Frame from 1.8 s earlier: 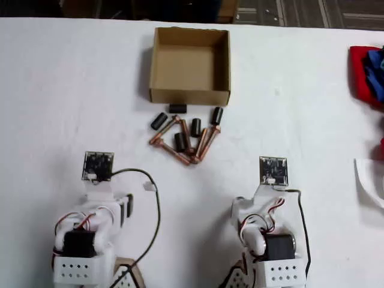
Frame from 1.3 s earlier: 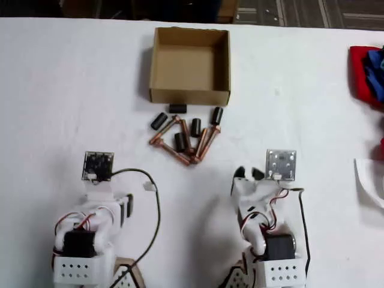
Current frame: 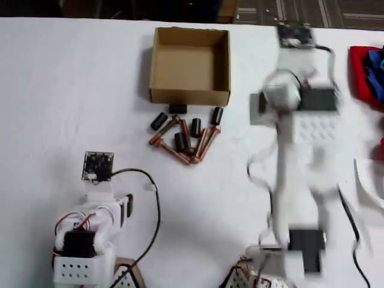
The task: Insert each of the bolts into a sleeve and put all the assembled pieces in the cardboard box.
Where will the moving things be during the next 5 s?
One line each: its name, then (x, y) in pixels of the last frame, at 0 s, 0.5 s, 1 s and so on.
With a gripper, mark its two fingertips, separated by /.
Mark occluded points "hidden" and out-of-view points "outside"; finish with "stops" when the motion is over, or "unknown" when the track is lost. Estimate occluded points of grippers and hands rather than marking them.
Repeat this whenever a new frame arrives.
left gripper: (100, 201)/(108, 201) (100, 201)/(108, 201) (100, 201)/(108, 201) (100, 201)/(108, 201) (100, 201)/(108, 201) (100, 201)/(108, 201) (100, 201)/(108, 201) (100, 201)/(108, 201) (76, 166)/(91, 161) (72, 128)/(96, 122) (115, 132)/(137, 135)
right gripper: (264, 103)/(284, 103) (245, 110)/(264, 109) (226, 116)/(244, 114) (211, 121)/(228, 119) (212, 120)/(226, 118) (212, 119)/(223, 118) (220, 97)/(231, 96) (236, 135)/(247, 133) (237, 145)/(247, 143) stops

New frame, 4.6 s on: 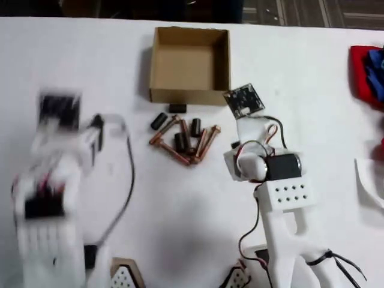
black sleeve: hidden hidden hidden hidden hidden hidden hidden (239, 143) (243, 147) (241, 147) (231, 146)
copper bolt: (172, 152) (172, 152) (170, 155) (169, 159) (167, 162) (151, 161) (154, 164) (153, 168) (151, 161) (151, 146) (175, 129)
left gripper: (73, 121)/(98, 115) (125, 135)/(146, 140) (148, 144)/(167, 152) (151, 151)/(168, 154) (151, 152)/(163, 155) (147, 155)/(156, 158) (149, 157)/(159, 160) (149, 159)/(158, 162) (147, 149)/(156, 152) (147, 134)/(156, 136) (170, 120)/(179, 122)
right gripper: (236, 145)/(247, 143) (236, 145)/(247, 143) (236, 145)/(247, 143) (236, 145)/(247, 143) (236, 145)/(247, 143) (236, 145)/(247, 143) (236, 145)/(247, 143) (236, 144)/(247, 142) (239, 152)/(249, 149) (236, 152)/(246, 150) (225, 150)/(236, 148)

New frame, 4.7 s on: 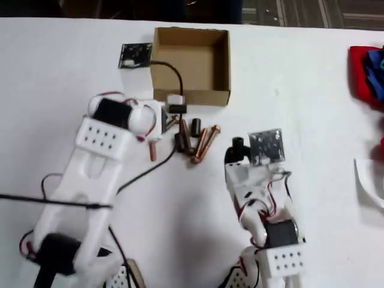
black sleeve: (238, 145) (226, 146) (220, 148) (217, 149) (214, 150) (214, 150) (217, 149) (219, 148) hidden hidden (223, 151)
copper bolt: (152, 140) (190, 121) (205, 116) (207, 114) (209, 112) (206, 113) (207, 115) (208, 119) (213, 128) (218, 137) (221, 143)
left gripper: (148, 128)/(157, 130) (184, 114)/(194, 118) (200, 109)/(210, 114) (203, 107)/(214, 112) (206, 104)/(218, 108) (203, 106)/(215, 110) (203, 107)/(216, 111) (204, 112)/(217, 116) (210, 123)/(222, 126) (199, 122)/(217, 127) (176, 112)/(205, 118)
right gripper: (232, 149)/(244, 148) (220, 150)/(232, 148) (214, 151)/(226, 148) (211, 152)/(223, 148) (208, 153)/(220, 148) (208, 153)/(220, 148) (211, 151)/(223, 147) (213, 150)/(225, 146) (215, 149)/(226, 145) (216, 150)/(228, 146) (216, 151)/(228, 148)

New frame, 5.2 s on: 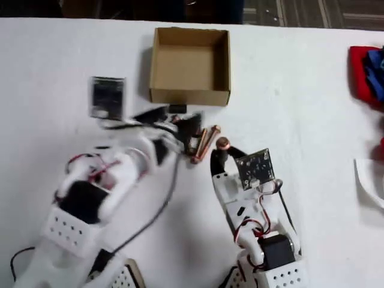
black sleeve: (223, 151) (246, 142) hidden hidden hidden hidden hidden (224, 82) (224, 82) (222, 83) (217, 83)
copper bolt: (223, 146) (247, 136) (239, 62) hidden hidden hidden hidden (223, 76) (223, 76) (221, 76) (217, 77)
left gripper: (166, 108)/(200, 114) (99, 166)/(118, 168) (99, 173)/(116, 173) stops
right gripper: (216, 152)/(229, 149) (239, 142)/(253, 140) (234, 70)/(246, 67) (217, 68)/(228, 66) (215, 73)/(226, 71) (216, 77)/(228, 75) (217, 79)/(231, 77) (227, 74)/(241, 73) (241, 81)/(254, 80) (243, 86)/(256, 86) (237, 84)/(250, 83)

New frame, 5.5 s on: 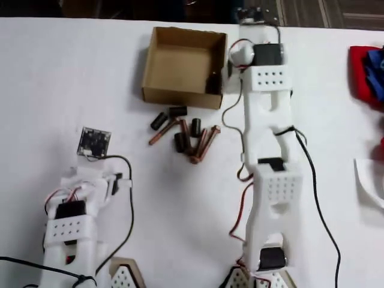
left gripper: (101, 174)/(119, 175) (101, 174)/(119, 175) (101, 174)/(119, 175) (101, 174)/(119, 175) (101, 174)/(119, 175) (104, 166)/(123, 167) (115, 148)/(135, 152) (134, 136)/(150, 141) (153, 125)/(166, 130) (160, 120)/(172, 126) (164, 123)/(174, 129)
right gripper: (230, 82)/(244, 81) (197, 129)/(211, 125) (188, 135)/(203, 131) (188, 135)/(203, 131) (191, 134)/(203, 131) (211, 126)/(223, 124) (245, 117)/(256, 116) (256, 132)/(267, 132) (268, 147)/(279, 147) (272, 153)/(283, 154) (272, 153)/(283, 154)

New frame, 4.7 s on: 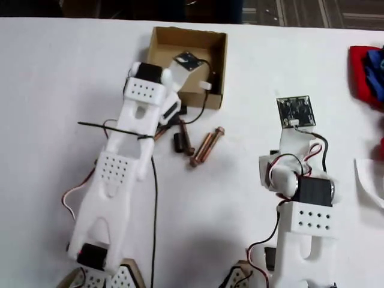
black sleeve: hidden hidden hidden hidden hidden hidden (272, 151) (256, 147) (245, 143) (241, 143) (223, 148)
copper bolt: (165, 130) hidden (164, 128) hidden hidden hidden hidden (144, 125) (165, 108) (176, 96) (200, 96)
left gripper: (160, 121)/(172, 127) (166, 125)/(176, 131) (158, 125)/(167, 131) (159, 125)/(167, 131) (160, 126)/(167, 132) (158, 123)/(165, 129) (155, 121)/(164, 127) (140, 118)/(150, 123) (159, 107)/(169, 111) (172, 92)/(183, 96) (196, 92)/(207, 97)
right gripper: (272, 153)/(283, 154) (272, 153)/(283, 154) (272, 152)/(283, 152) (272, 152)/(283, 152) (272, 152)/(283, 152) (270, 152)/(281, 152) (268, 152)/(279, 152) (249, 150)/(262, 150) (238, 145)/(251, 144) (234, 145)/(247, 144) (217, 151)/(230, 148)

